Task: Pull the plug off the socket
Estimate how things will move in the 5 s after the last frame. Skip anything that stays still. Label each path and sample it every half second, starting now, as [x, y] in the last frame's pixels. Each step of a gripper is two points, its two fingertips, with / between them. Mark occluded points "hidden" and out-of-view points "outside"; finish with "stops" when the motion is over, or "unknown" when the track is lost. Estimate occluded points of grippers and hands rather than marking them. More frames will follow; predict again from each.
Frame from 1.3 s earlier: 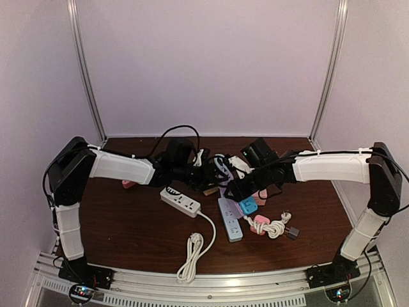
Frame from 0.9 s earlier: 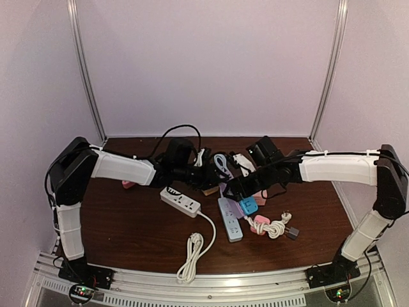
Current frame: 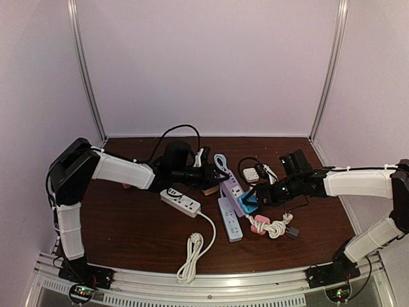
blue plug adapter: [248, 203] [248, 204] [247, 205] [247, 205] [249, 204] [250, 192] [273, 177] [278, 176] [281, 176] [280, 178] [280, 179]
purple power strip: [234, 195] [234, 196] [233, 197] [233, 197] [234, 197] [234, 199] [237, 199] [247, 204] [250, 206] [249, 208] [245, 213]
bundled white cord with plug: [272, 226] [271, 226] [271, 226] [271, 226] [271, 227] [271, 226] [273, 227] [280, 230] [284, 232] [283, 235] [283, 237]
flat pink adapter: [260, 224] [260, 224] [260, 224] [260, 224] [260, 225] [260, 225] [261, 226] [269, 229] [272, 231] [272, 233] [271, 235]
dark grey charger: [292, 233] [292, 233] [292, 233] [292, 233] [292, 233] [292, 233] [293, 233] [299, 235] [303, 236] stops
robot's left gripper: [224, 181]/[228, 178] [224, 182]/[228, 179] [224, 183]/[228, 179] [223, 183]/[228, 180] [224, 183]/[228, 179] [223, 185]/[228, 182] [226, 185]/[231, 182] [236, 189]/[241, 187] [241, 193]/[246, 190] [238, 195]/[244, 192] [229, 200]/[242, 196]
robot's right gripper: [243, 201]/[254, 202] [246, 197]/[254, 199] [247, 199]/[253, 199] [246, 203]/[249, 203] [248, 202]/[250, 201] [250, 191]/[252, 190] [272, 174]/[275, 175] [277, 173]/[280, 174] [280, 173]/[283, 174] [279, 176]/[282, 177] [279, 177]/[282, 178]

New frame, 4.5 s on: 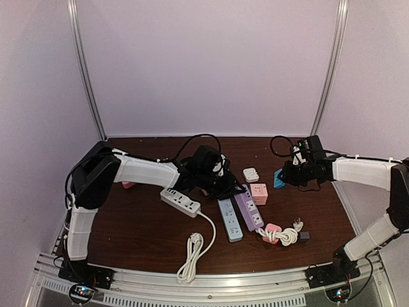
blue plug adapter: [280, 178] [280, 179] [280, 178] [282, 178] [281, 179] [285, 180] [288, 184] stops
robot's left gripper: [238, 195]/[244, 192] [229, 200]/[242, 196] [228, 196]/[245, 194] [232, 200]/[246, 198] [240, 201]/[251, 200] [235, 200]/[246, 200] [234, 184]/[245, 183] [205, 169]/[225, 167] [141, 154]/[164, 152] [93, 161]/[116, 161] [76, 175]/[98, 172]
robot's right gripper: [279, 176]/[282, 177] [279, 177]/[282, 178] [279, 176]/[282, 177] [281, 176]/[284, 177] [280, 178]/[283, 179] [284, 175]/[288, 177] [285, 181]/[296, 187] [285, 173]/[304, 182] [297, 157]/[318, 163] [317, 169]/[339, 174] [312, 167]/[334, 170]

